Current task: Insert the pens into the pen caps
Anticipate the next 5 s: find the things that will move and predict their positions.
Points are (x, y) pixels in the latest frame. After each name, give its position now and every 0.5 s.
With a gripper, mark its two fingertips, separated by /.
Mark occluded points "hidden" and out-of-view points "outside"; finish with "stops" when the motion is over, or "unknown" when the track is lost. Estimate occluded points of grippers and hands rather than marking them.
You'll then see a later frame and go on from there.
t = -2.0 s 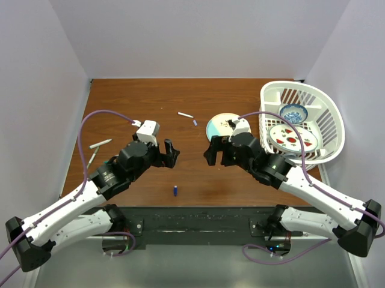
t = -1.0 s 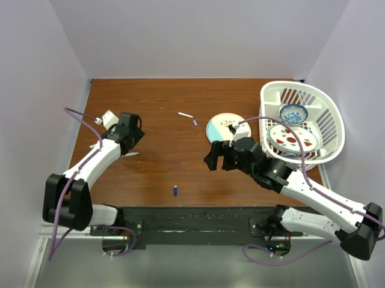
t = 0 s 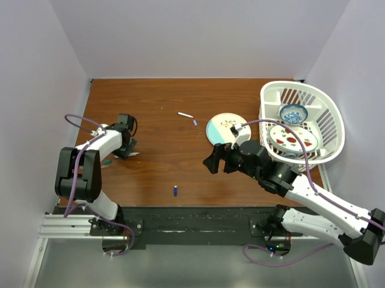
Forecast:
long white marker pen: (127, 155) (129, 153) (167, 148) (184, 147) (194, 154) (201, 159) (200, 167) (197, 171) (204, 165) (214, 156) (217, 154)
robot's left gripper: (124, 156)/(129, 148) (130, 153)/(130, 153) (170, 148)/(170, 148) (183, 149)/(183, 149) (191, 154)/(191, 154) (199, 161)/(199, 161) (200, 166)/(200, 166) (201, 163)/(201, 164) (167, 102)/(174, 100) (175, 114)/(184, 111) (185, 115)/(193, 113)
robot's right gripper: (204, 162)/(222, 157) (205, 164)/(222, 159) (207, 164)/(224, 160) (214, 161)/(232, 156) (214, 161)/(226, 148) (213, 153)/(219, 138) (204, 164)/(205, 152) (202, 163)/(202, 162) (201, 165)/(203, 163) (210, 165)/(211, 164) (212, 165)/(213, 165)

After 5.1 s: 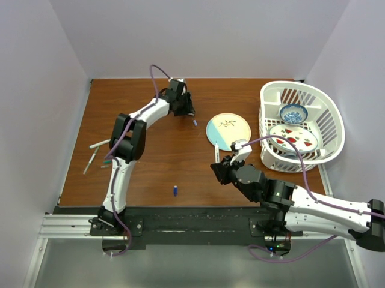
long white marker pen: (217, 154) (220, 152) (220, 153) (221, 153) (223, 153) (224, 153) (220, 160) (200, 171) (191, 172) (187, 166) (185, 163)
light purple pen cap: (195, 122) (195, 122) hidden hidden hidden hidden (197, 151) (194, 149) (186, 147) stops
robot's left gripper: (185, 113)/(194, 112) (194, 116)/(201, 116) (196, 121)/(200, 121) (193, 134)/(198, 134) (192, 126)/(198, 128) (196, 127)/(199, 129) (199, 147)/(199, 147) (197, 146)/(197, 146) (185, 145)/(185, 145) stops
robot's right gripper: (212, 165)/(214, 164) (214, 163)/(216, 162) (215, 163)/(216, 162) (214, 164)/(216, 164) (217, 164)/(219, 164) (218, 165)/(220, 164) (215, 171)/(216, 170) (195, 187)/(196, 186) (186, 185)/(187, 183) (182, 178)/(183, 177) (180, 175)/(181, 174)

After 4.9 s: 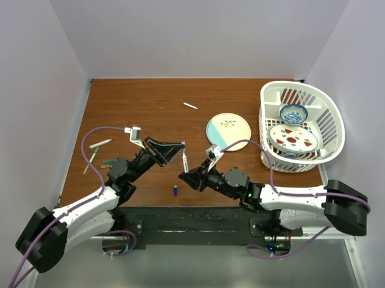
long white marker pen: (185, 163) (184, 163) (184, 163) (183, 160) (181, 157) (182, 164) (182, 170) (184, 170) (186, 169) (186, 167) (186, 162)
light purple pen cap: (183, 146) (182, 146) (182, 146) (180, 145) (177, 144) (177, 152) (176, 157) (179, 157) (181, 157) (182, 157) (181, 152)
robot's left gripper: (183, 144)/(183, 144) (182, 144)/(182, 144) (181, 144)/(181, 144) (182, 147)/(182, 147) (180, 147)/(182, 150) (183, 145)/(187, 156) (186, 147)/(188, 161) (185, 147)/(187, 159) (185, 147)/(187, 155) (185, 151)/(186, 152) (184, 146)/(184, 147)
robot's right gripper: (180, 175)/(181, 174) (179, 175)/(180, 174) (179, 175)/(180, 174) (179, 173)/(180, 172) (176, 166)/(178, 165) (179, 172)/(180, 171) (178, 181)/(179, 179) (180, 182)/(181, 180) (182, 181)/(182, 179) (183, 180)/(184, 178) (185, 170)/(186, 168)

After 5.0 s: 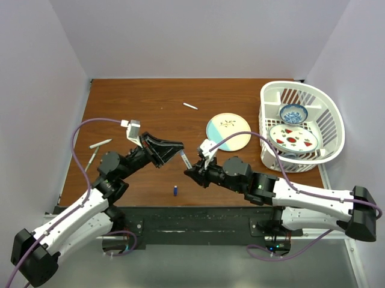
long white marker pen: (186, 161) (183, 160) (180, 160) (177, 153) (177, 148) (180, 151) (182, 154) (184, 149) (189, 149) (191, 147) (192, 148)
light purple pen cap: (181, 152) (177, 151) (174, 152) (172, 146) (173, 141) (174, 145) (176, 148) (178, 143) (182, 143) (186, 141) (188, 141)
robot's left gripper: (184, 146)/(184, 147) (180, 147)/(180, 148) (177, 148)/(177, 149) (174, 141)/(175, 142) (176, 138)/(176, 139) (177, 141)/(177, 142) (180, 145)/(181, 146) (181, 140)/(182, 141) (185, 140)/(185, 141) (190, 139)/(190, 139) (195, 141)/(196, 141)
robot's right gripper: (185, 170)/(186, 168) (184, 168)/(186, 166) (181, 167)/(183, 166) (180, 160)/(181, 158) (178, 156)/(179, 154) (178, 159)/(179, 157) (182, 160)/(183, 157) (185, 155)/(186, 152) (190, 157)/(191, 155) (196, 155)/(197, 152) (192, 153)/(195, 148)

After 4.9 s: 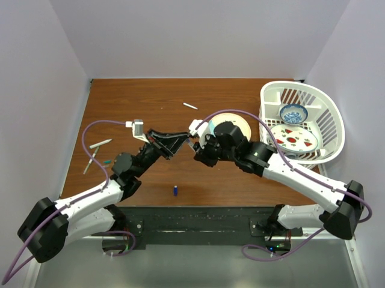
long white marker pen: (192, 145) (192, 165) stops
light purple pen cap: (188, 140) (190, 152) (192, 155) stops
robot's left gripper: (190, 137)/(190, 138) (191, 147)/(192, 147) (190, 151)/(194, 151) (183, 101)/(194, 103) (181, 92)/(190, 96) (181, 98)/(190, 102) (184, 104)/(191, 108) (187, 113)/(191, 115) (186, 125)/(186, 125) (181, 112)/(188, 114) (178, 107)/(185, 108)
robot's right gripper: (194, 155)/(195, 153) (210, 168)/(217, 155) (209, 172)/(221, 157) (210, 172)/(222, 157) (206, 171)/(218, 157) (204, 169)/(216, 154) (205, 168)/(217, 154) (212, 168)/(224, 153) (211, 165)/(223, 152) (208, 162)/(222, 153) (210, 160)/(224, 151)

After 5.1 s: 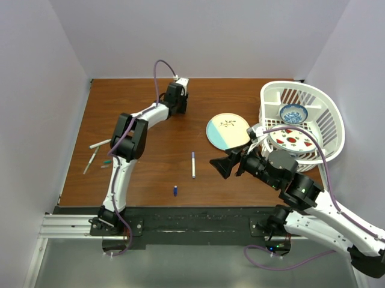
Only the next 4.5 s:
short white pen: hidden hidden (181, 128) (184, 137) (183, 141) (180, 139) (173, 137) (154, 144) (143, 148) (142, 149)
robot's left gripper: (177, 106)/(184, 107) (179, 115)/(179, 115) (181, 132)/(181, 132) (182, 139)/(182, 139) (182, 143)/(184, 145) (185, 148)/(185, 148) (177, 143)/(178, 143) (157, 151)/(158, 151) (148, 154)/(149, 154) (149, 154)/(149, 154)
robot's right gripper: (210, 160)/(225, 150) (208, 157)/(223, 149) (198, 141)/(213, 140) (188, 133)/(197, 134) (183, 133)/(184, 133) (179, 135)/(179, 135) (184, 142)/(192, 138) (176, 175)/(187, 174) (171, 183)/(181, 183) (172, 187)/(175, 187)

